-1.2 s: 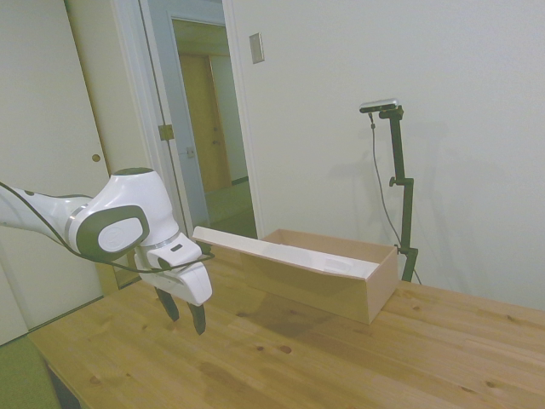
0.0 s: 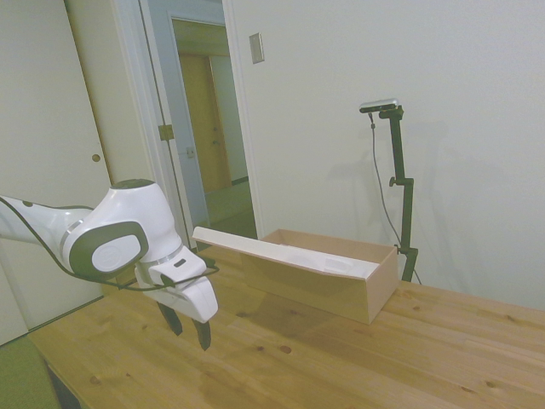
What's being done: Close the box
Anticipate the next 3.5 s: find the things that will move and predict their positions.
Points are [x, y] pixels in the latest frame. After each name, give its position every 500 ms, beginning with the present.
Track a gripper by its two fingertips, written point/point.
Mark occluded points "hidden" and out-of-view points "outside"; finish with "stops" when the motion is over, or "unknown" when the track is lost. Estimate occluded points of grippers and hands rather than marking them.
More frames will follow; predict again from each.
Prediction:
brown cardboard box with hinged lid: [312, 270] [312, 270] [311, 266] [310, 262] [311, 255] [314, 252] [317, 258] [321, 265]
gripper: [202, 349]/[177, 335] [221, 307]/[195, 298] [241, 267]/[215, 261] [260, 240]/[233, 237] [289, 224]/[260, 222] [305, 205]/[277, 205] [311, 198]/[283, 198] [293, 206]/[265, 205]

